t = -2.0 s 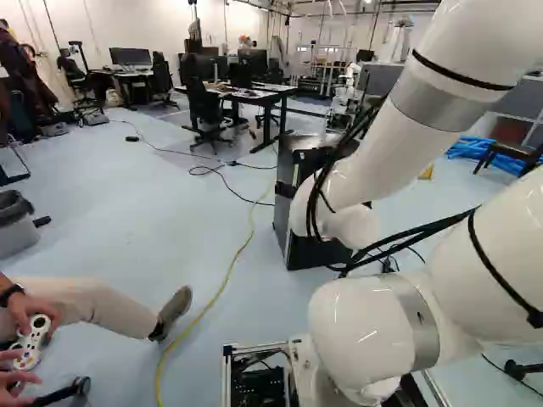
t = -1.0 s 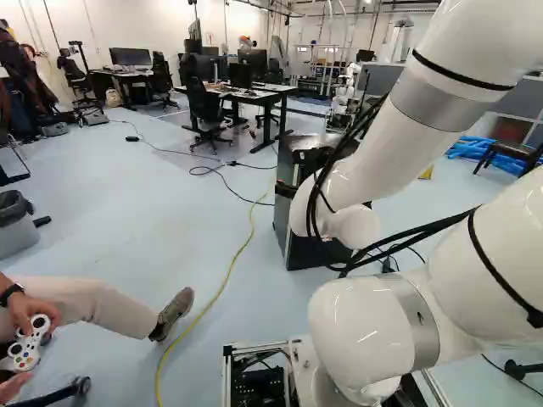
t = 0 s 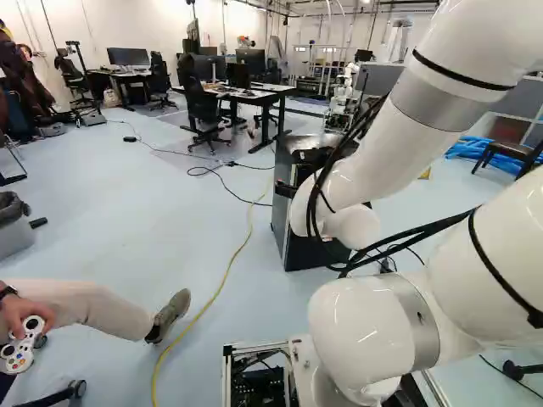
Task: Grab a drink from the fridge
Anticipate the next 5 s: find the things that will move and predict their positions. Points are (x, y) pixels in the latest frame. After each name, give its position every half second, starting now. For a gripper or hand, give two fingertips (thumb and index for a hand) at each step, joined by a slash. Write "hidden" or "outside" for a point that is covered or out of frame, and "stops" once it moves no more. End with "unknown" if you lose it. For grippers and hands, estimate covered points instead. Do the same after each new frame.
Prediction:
hand on the left: outside (7, 361)/(31, 372) (14, 349)/(37, 365) (33, 376)/(48, 383) outside outside outside outside outside outside outside
hand on the right: (19, 337)/(43, 333) (9, 342)/(30, 343) (16, 342)/(38, 348) (37, 357)/(54, 365) (55, 371)/(76, 376) (72, 384)/(98, 388) (86, 394)/(115, 397) (84, 393)/(112, 394) (83, 392)/(108, 393) stops
robot's right gripper: (281, 183)/(318, 181) (281, 183)/(318, 181) (281, 183)/(318, 181) (281, 182)/(318, 181) (280, 180)/(317, 180) (277, 176)/(314, 178) (273, 172)/(308, 175) (270, 175)/(304, 181) (275, 181)/(309, 188) (281, 183)/(313, 193) (284, 183)/(315, 194)

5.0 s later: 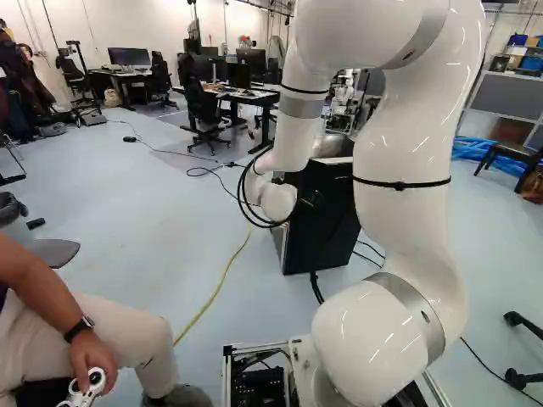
black mini fridge door: (328, 220) (328, 220) (328, 220) (328, 220) (328, 220) (328, 220) (328, 220) (328, 220) (328, 220) (334, 230) (341, 236)
hand on the right: (84, 391)/(104, 393) (84, 391)/(103, 395) (83, 392)/(103, 393) (79, 393)/(102, 394) (76, 395)/(103, 394) (76, 395)/(103, 394) (76, 394)/(103, 394) (74, 397)/(102, 394) (68, 397)/(102, 393) stops
robot's right gripper: (284, 183)/(315, 194) (286, 176)/(315, 188) (285, 171)/(314, 183) (286, 172)/(314, 184) (289, 169)/(317, 182) (291, 171)/(318, 184) (292, 171)/(319, 184) (295, 171)/(321, 184) (300, 172)/(326, 186) (307, 178)/(335, 192) (314, 185)/(345, 200)

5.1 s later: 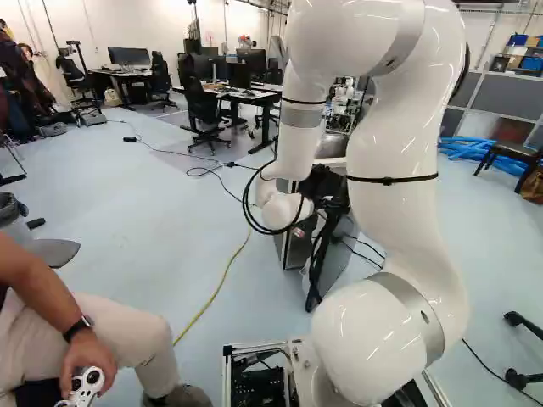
black mini fridge door: (343, 237) (349, 240) (355, 243) (363, 245) (373, 246) (382, 245) (390, 244) (397, 243) (402, 241) stops
robot's right gripper: (316, 187)/(347, 202) (325, 195)/(359, 211) (340, 200)/(377, 218) (359, 204)/(398, 225) (378, 210)/(418, 235) (398, 214)/(438, 243) (419, 219)/(458, 251) (440, 222)/(477, 257) (457, 220)/(490, 256) (472, 219)/(501, 255) (485, 217)/(511, 254)

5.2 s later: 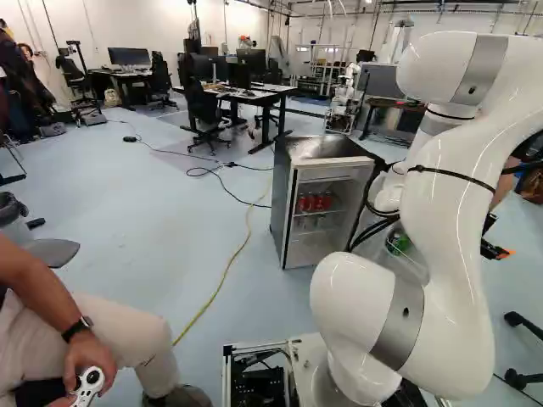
robot's right gripper: (485, 218)/(513, 255) (465, 212)/(502, 245) (437, 206)/(480, 235) (405, 201)/(448, 223) (374, 200)/(414, 215) (350, 204)/(386, 214) (327, 214)/(360, 219) (321, 219)/(353, 223) (318, 221)/(348, 225) (315, 218)/(343, 220) (312, 213)/(339, 214)

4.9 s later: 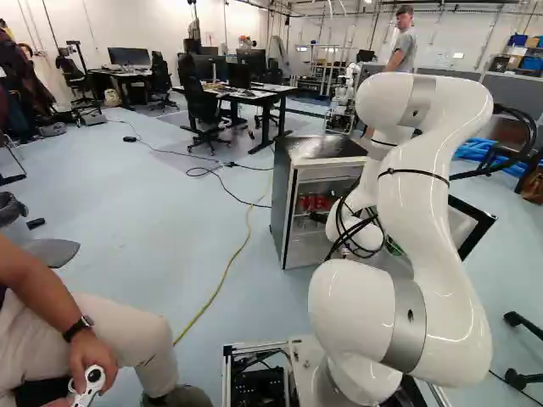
hand on the right: (80, 392)/(102, 393) (80, 391)/(102, 393) (81, 391)/(102, 393) (80, 391)/(102, 392) (78, 392)/(103, 391) (78, 392)/(104, 393) (80, 387)/(105, 395) (86, 378)/(105, 396) (89, 375)/(104, 396) (89, 375)/(104, 396) (84, 381)/(104, 396)
robot's right gripper: (312, 213)/(339, 215) (311, 213)/(337, 214) (311, 213)/(336, 214) (312, 214)/(337, 216) (310, 214)/(335, 215) (310, 212)/(334, 214) (312, 209)/(335, 211) (311, 208)/(335, 210) (313, 208)/(332, 210) stops

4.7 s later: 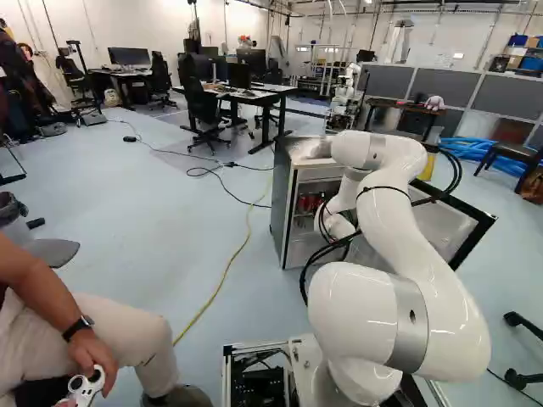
hand on the right: (89, 375)/(104, 396) (80, 385)/(104, 395) (75, 391)/(103, 395) stops
robot's right gripper: (315, 208)/(330, 209) (316, 208)/(329, 209) (316, 206)/(330, 207) (319, 205)/(332, 206) (321, 203)/(334, 204) (321, 202)/(335, 203) (323, 201)/(336, 202) (322, 200)/(335, 201) stops

